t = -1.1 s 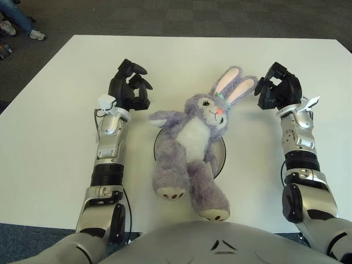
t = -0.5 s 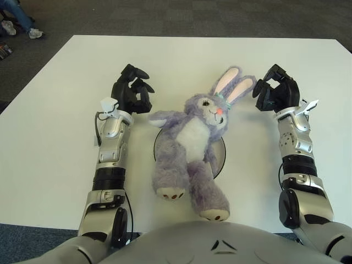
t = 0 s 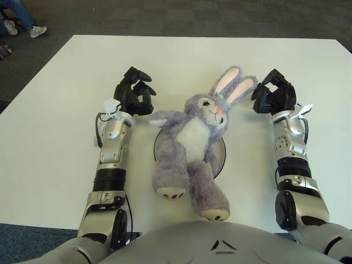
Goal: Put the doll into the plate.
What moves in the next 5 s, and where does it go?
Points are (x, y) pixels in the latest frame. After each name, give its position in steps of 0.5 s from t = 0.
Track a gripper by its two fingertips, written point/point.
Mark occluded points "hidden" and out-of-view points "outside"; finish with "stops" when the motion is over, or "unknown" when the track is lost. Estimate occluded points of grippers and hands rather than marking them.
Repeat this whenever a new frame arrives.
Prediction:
left gripper: (146, 90)/(151, 80) (148, 92)/(153, 84) (150, 95)/(154, 88) stops
right gripper: (262, 90)/(252, 99) (260, 91)/(252, 97) (258, 92)/(252, 98) (257, 93)/(250, 101) (258, 96)/(251, 103) (261, 98)/(255, 106) (265, 101)/(259, 108) (267, 102)/(261, 110) (269, 101)/(263, 110) stops

